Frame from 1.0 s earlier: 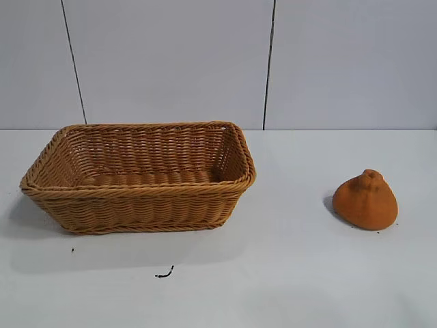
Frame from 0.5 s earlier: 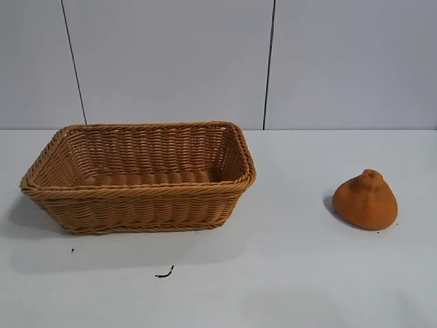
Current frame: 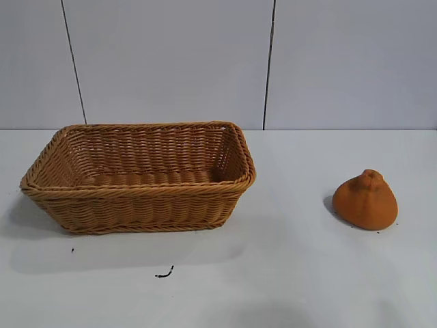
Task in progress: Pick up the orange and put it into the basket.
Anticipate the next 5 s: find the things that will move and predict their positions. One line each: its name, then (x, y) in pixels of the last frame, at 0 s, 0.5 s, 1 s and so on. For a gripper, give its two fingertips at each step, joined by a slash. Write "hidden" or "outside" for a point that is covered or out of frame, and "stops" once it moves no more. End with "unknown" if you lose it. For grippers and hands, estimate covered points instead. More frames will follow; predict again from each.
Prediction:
orange with knobby top: (365, 201) (365, 201) (365, 201) (366, 201) (373, 199) (340, 109) (244, 130) (152, 150) (153, 165) (155, 178) (155, 178)
black robot gripper: outside outside (376, 130)/(427, 142) (344, 189)/(410, 203) (369, 191)/(396, 184) (334, 101)/(362, 88) (239, 123)/(263, 110) (148, 143)/(169, 130) (160, 119)/(201, 111) (174, 95)/(235, 92) (259, 89)/(319, 90)

